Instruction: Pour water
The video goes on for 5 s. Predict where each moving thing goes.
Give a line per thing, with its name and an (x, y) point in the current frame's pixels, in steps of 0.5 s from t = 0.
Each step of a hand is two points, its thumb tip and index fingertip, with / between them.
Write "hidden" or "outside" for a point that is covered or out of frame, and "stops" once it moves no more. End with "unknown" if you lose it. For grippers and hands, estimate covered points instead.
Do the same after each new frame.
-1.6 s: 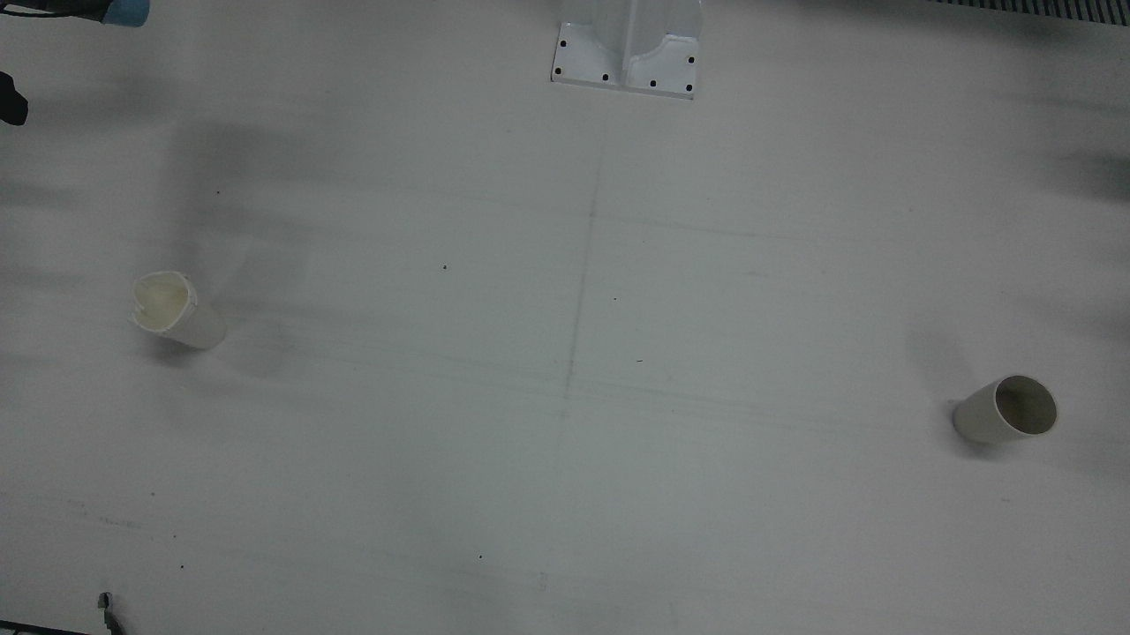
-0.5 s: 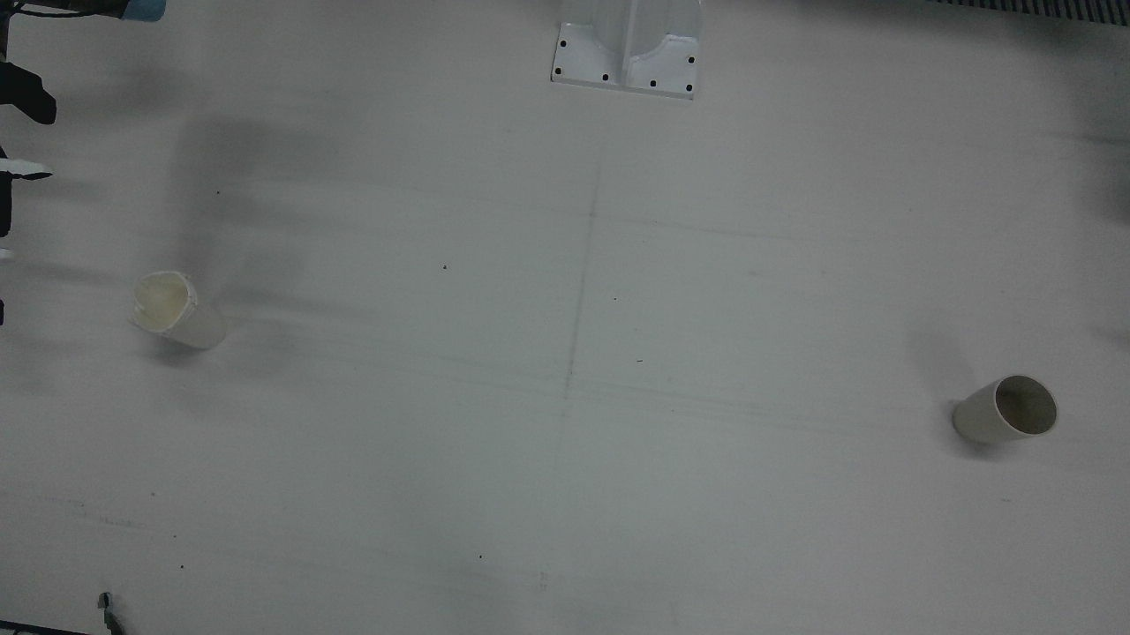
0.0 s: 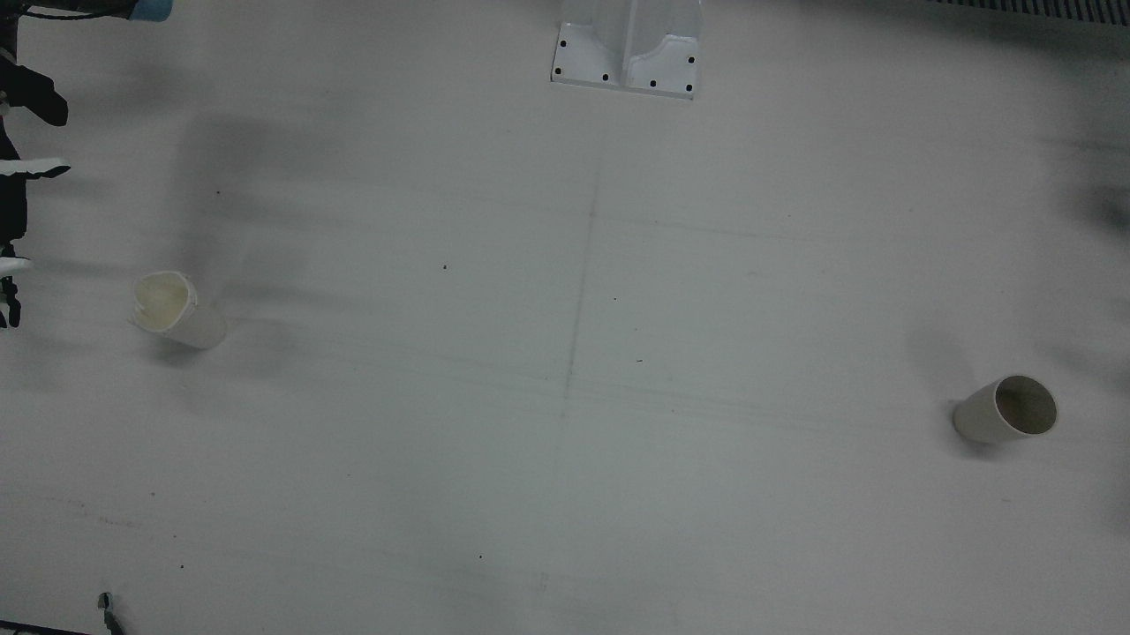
left robot hand: (69, 168)/(32, 263) (75, 157)/(37, 246) (80, 148)/(41, 232) (83, 146)/(42, 240) (84, 146)/(43, 238) (85, 146)/(44, 237) (84, 146)/(44, 237) (83, 146)/(44, 238) (79, 148)/(39, 242) stops
right robot hand: outside outside outside (1088, 302)/(1128, 483) (1056, 312)/(1099, 490) (1024, 323)/(1071, 497) (1002, 337)/(1050, 502) (985, 352)/(1032, 507) (958, 351)/(995, 505) (953, 355)/(984, 478) (959, 364)/(988, 438)

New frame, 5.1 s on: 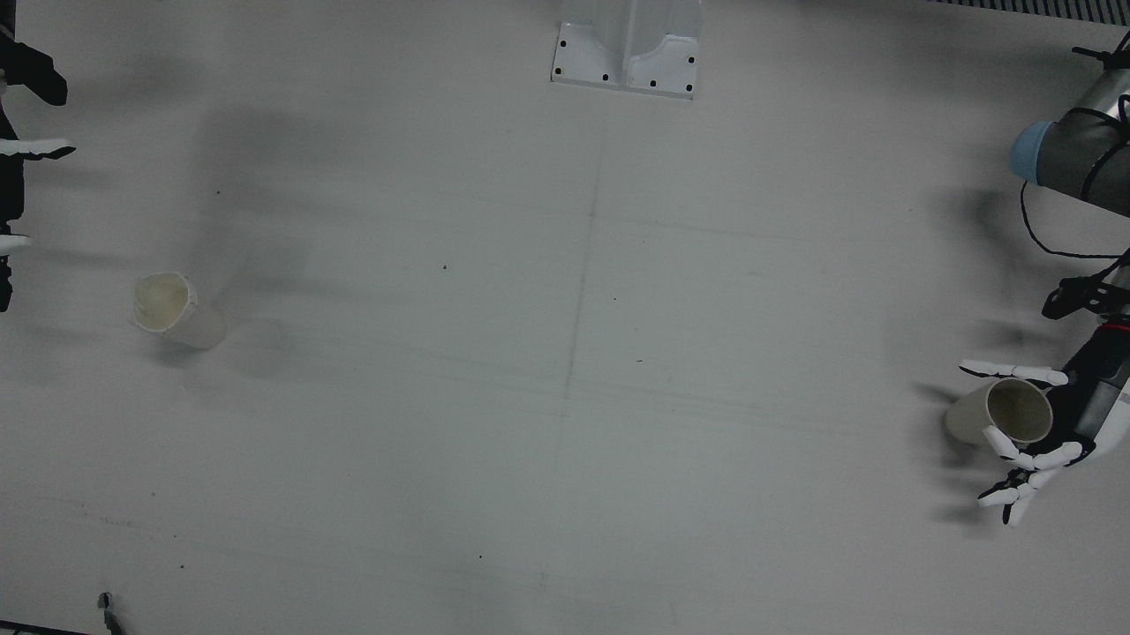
crumpled white paper cup: (177, 310) (177, 310) (177, 310) (177, 310) (180, 306) (191, 291) (167, 243) (127, 179) (300, 176) (618, 213) (530, 232)
round white paper cup: (999, 413) (1004, 400) (1019, 390) (1038, 382) (1059, 372) (1079, 362) (1051, 345) (999, 325) (903, 307) (777, 290) hidden
left robot hand: (74, 148)/(32, 240) (64, 158)/(17, 261) (100, 183)/(50, 294) (166, 218)/(115, 334) (216, 246)/(168, 348) (230, 259)/(195, 302) (223, 229)/(158, 225) (206, 179)/(91, 134) (375, 178)/(282, 145) (670, 210)/(648, 226) outside
right robot hand: (960, 365)/(989, 430) (968, 363)/(996, 416) (983, 356)/(1013, 406) (1002, 348)/(1036, 399) (1023, 339)/(1061, 390) (1051, 329)/(1092, 378) (1023, 311)/(1056, 357) (968, 289)/(988, 333) (883, 267)/(881, 323) (778, 244)/(747, 324) outside

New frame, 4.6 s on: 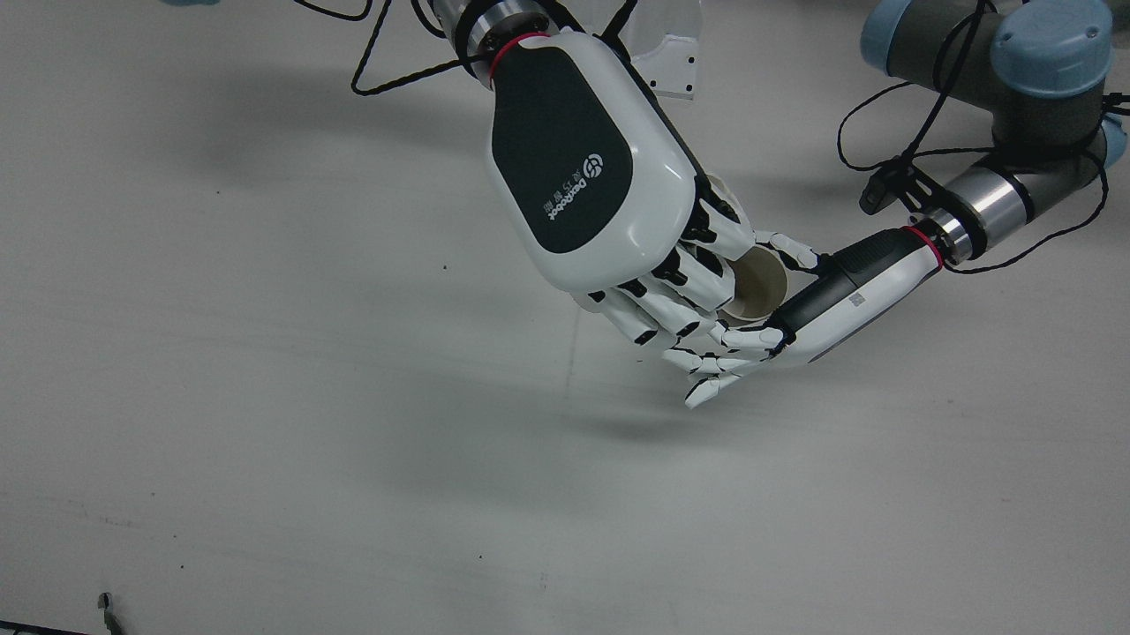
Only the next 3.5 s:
crumpled white paper cup: (699, 222) (472, 235) (245, 248) (18, 261) (24, 319) (33, 378) (54, 386) (66, 387)
round white paper cup: (745, 286) hidden hidden hidden hidden hidden hidden (1123, 383)
right robot hand: (750, 238)/(713, 325) outside outside outside outside outside outside (1114, 347)/(1126, 446)

